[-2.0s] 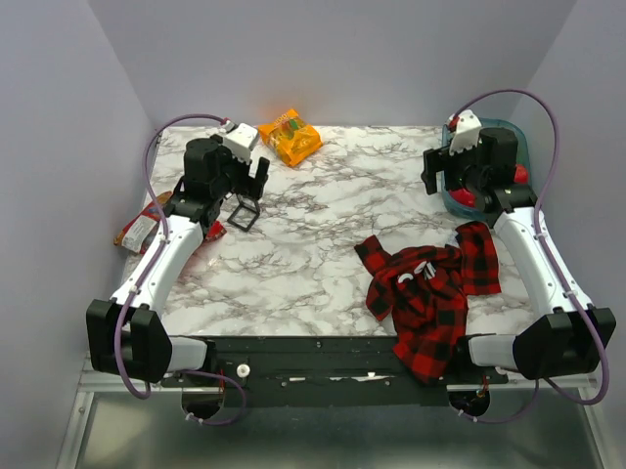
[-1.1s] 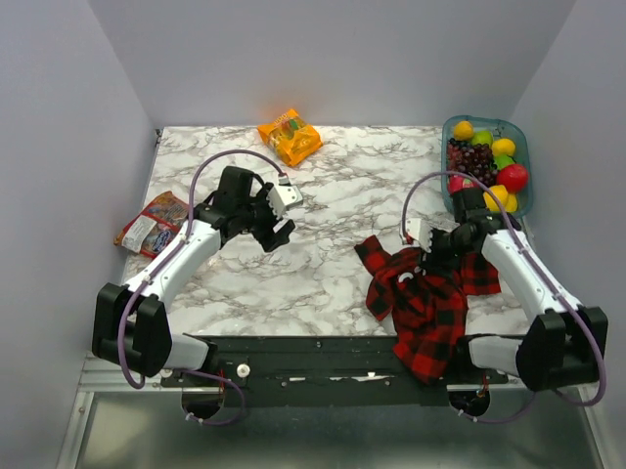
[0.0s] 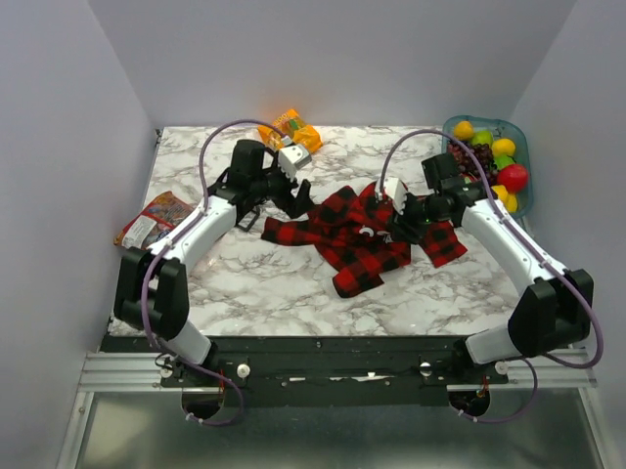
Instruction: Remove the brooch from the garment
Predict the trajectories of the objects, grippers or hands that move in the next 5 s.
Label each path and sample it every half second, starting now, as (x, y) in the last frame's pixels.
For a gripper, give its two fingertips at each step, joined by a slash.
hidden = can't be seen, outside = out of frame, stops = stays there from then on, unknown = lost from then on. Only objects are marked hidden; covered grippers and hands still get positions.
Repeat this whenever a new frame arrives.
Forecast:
small black hinged display box: (245, 212) (245, 212) (245, 212) (245, 212) (245, 212) (245, 212) (247, 211) (246, 210) (213, 190) (189, 176) (187, 174)
robot's left gripper: (299, 187)/(315, 205) (328, 163)/(344, 177) (347, 204)/(350, 206) (304, 213)/(306, 217) (235, 172)/(244, 190) (241, 189)/(242, 203) (241, 190)/(241, 196) (237, 199)/(237, 199) (185, 173)/(185, 173) (179, 166)/(179, 166) (178, 157)/(179, 171)
robot's right gripper: (393, 238)/(397, 224) (415, 209)/(423, 196) (424, 214)/(433, 204) (432, 211)/(441, 202) (428, 208)/(437, 199) (427, 212)/(436, 203) (427, 213)/(436, 204) (427, 214)/(436, 205) (426, 215)/(435, 206) (424, 218)/(433, 209) (425, 220)/(433, 211)

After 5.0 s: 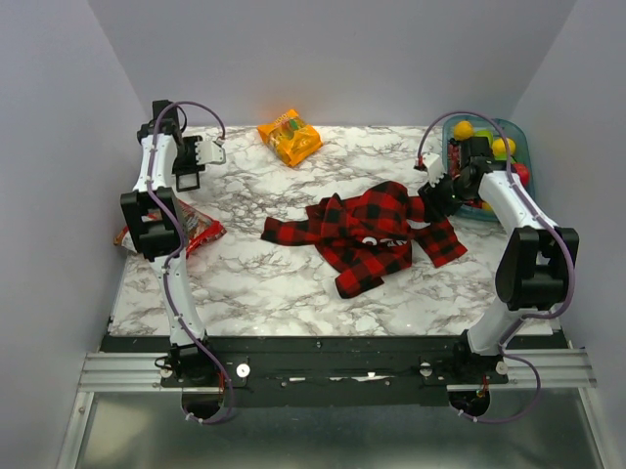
red and black plaid shirt: (367, 234) (367, 234) (368, 235) (368, 235) (340, 227) (324, 221) (321, 218) (319, 212) (311, 146) (339, 86) (353, 159)
robot's left gripper: (178, 157)/(179, 171) (275, 152)/(281, 175) (325, 189)/(340, 193) (341, 206)/(341, 206) (262, 146)/(262, 146) (264, 175)/(264, 175) (255, 165)/(255, 165) (252, 143)/(252, 143) (234, 51)/(234, 51) outside (234, 122)/(234, 122)
robot's right gripper: (425, 220)/(433, 211) (402, 214)/(409, 196) (399, 229)/(406, 212) (400, 231)/(408, 215) (408, 219)/(415, 198) (404, 219)/(410, 199) (401, 237)/(401, 215) (408, 204)/(408, 204) (488, 41)/(488, 41) outside (519, 65)/(519, 65)

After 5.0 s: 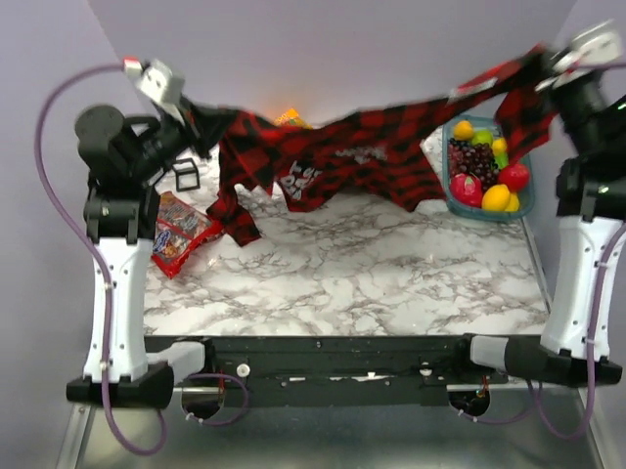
red and black plaid shirt: (356, 154) (319, 217) (319, 219) (319, 219) (319, 218) (319, 216) (318, 214) (313, 215) (306, 214) (302, 213) (297, 211)
robot's left gripper: (234, 106)/(234, 106) (231, 232)/(235, 235) (252, 229)/(265, 259) (288, 250)/(292, 276) (329, 227)/(337, 254) (331, 230)/(338, 245) (316, 224)/(316, 224) (290, 211)/(290, 211) (275, 202)/(275, 202) (268, 196)/(268, 196) (263, 191)/(263, 191)
robot's right gripper: (536, 48)/(536, 48) (411, 169)/(411, 169) (399, 153)/(399, 153) (395, 147)/(395, 147) (395, 142)/(395, 142) (396, 129)/(396, 129) (387, 124)/(393, 118) (416, 195)/(422, 178) (422, 216)/(419, 199) (425, 230)/(420, 213) (423, 204)/(423, 204)

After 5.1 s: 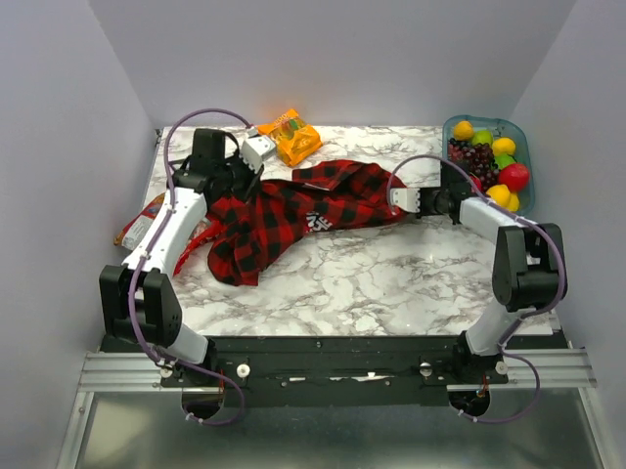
red and black plaid shirt: (296, 210) (325, 138) (335, 116) (342, 154) (339, 237) (338, 255) (330, 242) stops
round shiny brooch: hidden hidden (295, 161) (271, 219) (280, 288) (286, 298) (283, 280) stops
robot's left gripper: (261, 187)/(261, 187) (240, 84)/(240, 84) (218, 37)/(218, 37) (151, 19)/(151, 19) (222, 109)/(222, 109) (250, 149)/(250, 149) (229, 137)/(243, 147) (257, 219)/(265, 226) (275, 265)/(280, 269) (276, 275)/(282, 278) (280, 277)/(280, 277)
robot's right gripper: (424, 200)/(424, 200) (474, 69)/(474, 69) (522, 46)/(522, 46) (603, 64)/(603, 64) (498, 136)/(498, 136) (444, 167)/(444, 167) (433, 140)/(445, 128) (362, 203)/(368, 190) (357, 210)/(363, 198) (360, 218)/(366, 207) (360, 218)/(366, 207)

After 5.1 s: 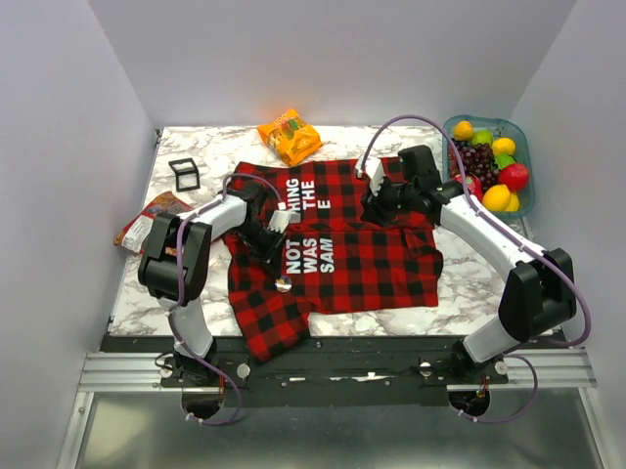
round shiny brooch: (284, 284) (289, 288) (308, 268) hidden hidden hidden hidden hidden (305, 235) stops
robot's left gripper: (280, 277)/(280, 277) (288, 283)/(288, 283) (309, 254)/(309, 254) (306, 257)/(306, 257) (309, 261)/(309, 261) (310, 258)/(310, 258) (310, 257)/(310, 257) (299, 242)/(304, 237) (291, 249)/(298, 246) (308, 248)/(312, 247) (284, 222)/(288, 224)
robot's right gripper: (360, 218)/(365, 207) (348, 224)/(352, 213) (333, 247)/(334, 234) (311, 270)/(308, 254) (307, 271)/(305, 261) (310, 267)/(309, 259) (317, 258)/(317, 258) (319, 241)/(319, 241) (311, 240)/(311, 240) (305, 238)/(305, 238) (307, 237)/(307, 237)

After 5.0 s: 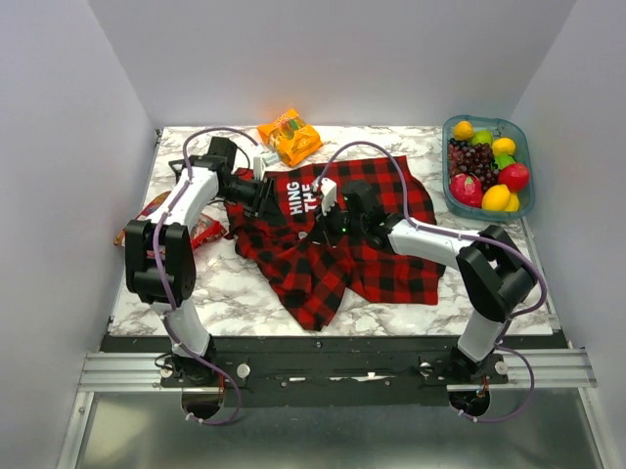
round shiny brooch: (302, 234) (296, 239) (294, 239) (295, 239) (295, 237) (291, 228) hidden hidden (283, 232) (284, 235) (284, 243)
robot's left gripper: (284, 222)/(288, 224) (287, 222)/(290, 227) (293, 239)/(293, 243) (295, 241)/(295, 241) (291, 238)/(291, 238) (286, 228)/(286, 228) (281, 230)/(281, 230) (277, 230)/(277, 230) (288, 232)/(288, 232) (287, 231)/(287, 231) (287, 239)/(287, 239)
robot's right gripper: (307, 237)/(307, 237) (300, 242)/(300, 242) (298, 242)/(298, 242) (299, 242)/(299, 242) (307, 241)/(312, 232) (310, 244)/(310, 244) (315, 239)/(315, 239) (323, 235)/(329, 221) (314, 253)/(321, 234) (291, 248)/(298, 231) (283, 236)/(288, 225)

